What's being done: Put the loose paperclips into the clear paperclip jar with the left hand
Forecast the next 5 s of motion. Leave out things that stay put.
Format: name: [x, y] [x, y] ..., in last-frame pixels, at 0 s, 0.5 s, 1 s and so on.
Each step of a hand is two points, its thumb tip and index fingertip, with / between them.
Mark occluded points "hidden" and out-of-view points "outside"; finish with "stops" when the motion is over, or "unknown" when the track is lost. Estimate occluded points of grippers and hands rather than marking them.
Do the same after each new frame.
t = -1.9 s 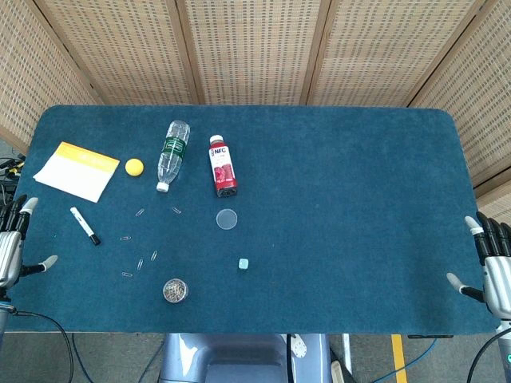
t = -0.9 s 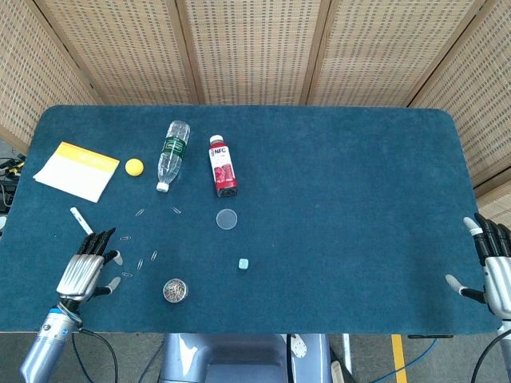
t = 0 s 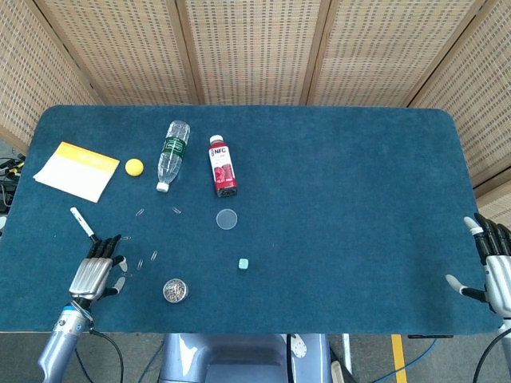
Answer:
silver paperclip: [127, 274] [127, 274] [127, 275] [127, 276] [143, 282] [161, 289] [169, 291] stops
left robot hand: [124, 278]/[125, 271] [126, 278]/[127, 272] [127, 278]/[128, 273] [127, 278]/[127, 275] [142, 283]/[142, 281] [159, 290]/[160, 287] [164, 293]/[170, 274] [144, 271]/[152, 242] [118, 244]/[119, 228] [121, 242]/[122, 232] [124, 243]/[125, 236]

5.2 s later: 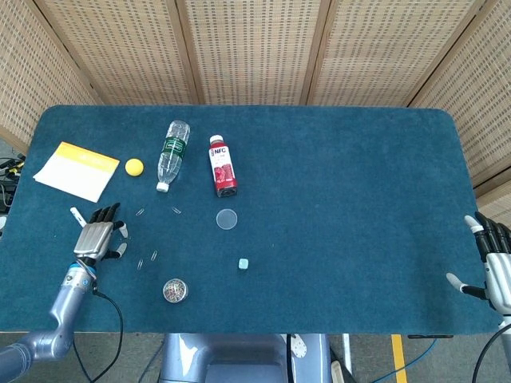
silver paperclip: [125, 238] [125, 238] [125, 239] [127, 240] [140, 249] [168, 283] [171, 288] stops
left robot hand: [125, 244]/[126, 237] [125, 243]/[125, 237] [125, 243]/[125, 239] [127, 241]/[126, 239] [140, 250]/[139, 247] [166, 285]/[167, 282] [168, 290]/[170, 285] [161, 283]/[170, 269] [145, 254]/[153, 252] [152, 253]/[157, 252] [153, 253]/[158, 251]

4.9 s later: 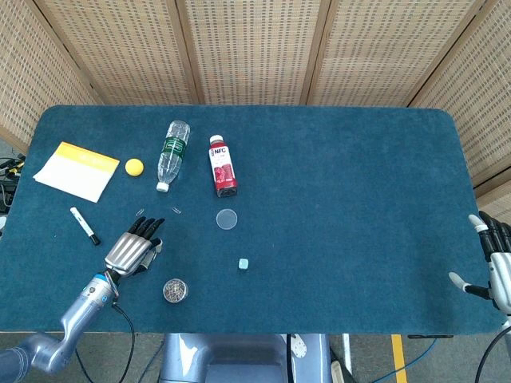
silver paperclip: [154, 255] [157, 256] [152, 256] [148, 259] [148, 259] [148, 259] [148, 259] [148, 260] [150, 259] [163, 279] [167, 291]
left robot hand: [153, 253]/[158, 251] [152, 253]/[157, 252] [149, 255]/[155, 254] [137, 253]/[144, 252] [141, 259]/[145, 253] [146, 261]/[149, 256] [148, 263]/[150, 257] [148, 263]/[148, 259] [151, 260]/[151, 257] [163, 281]/[164, 277] [165, 293]/[168, 288]

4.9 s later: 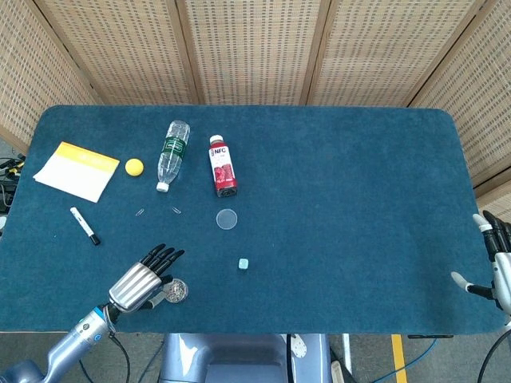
silver paperclip: hidden hidden [140, 264] [140, 264] [140, 264] [140, 264] [132, 263] stops
left robot hand: [164, 294]/[166, 290] [168, 292]/[177, 281] [142, 271]/[151, 259] [123, 255]/[132, 253] [126, 259]/[133, 258] [136, 261]/[140, 262] [127, 260]/[131, 261] [119, 266]/[126, 256] [119, 266]/[126, 257] [124, 268]/[131, 260] [127, 267]/[130, 263]

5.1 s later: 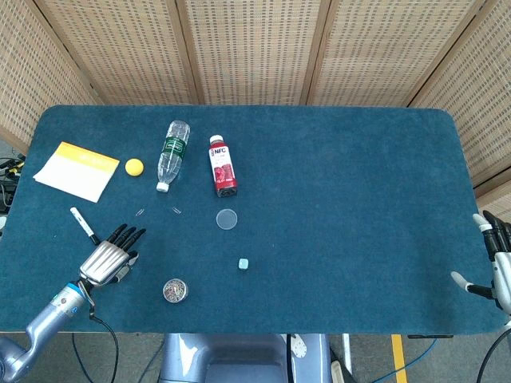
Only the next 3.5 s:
silver paperclip: [129, 265] [129, 265] [134, 264] [155, 283] [167, 290] [172, 291] stops
left robot hand: [128, 267]/[130, 264] [127, 266]/[129, 263] [133, 266]/[135, 263] [155, 284]/[157, 280] [166, 291]/[168, 288] [170, 293]/[175, 287] [160, 288]/[172, 265] [121, 268]/[125, 213]

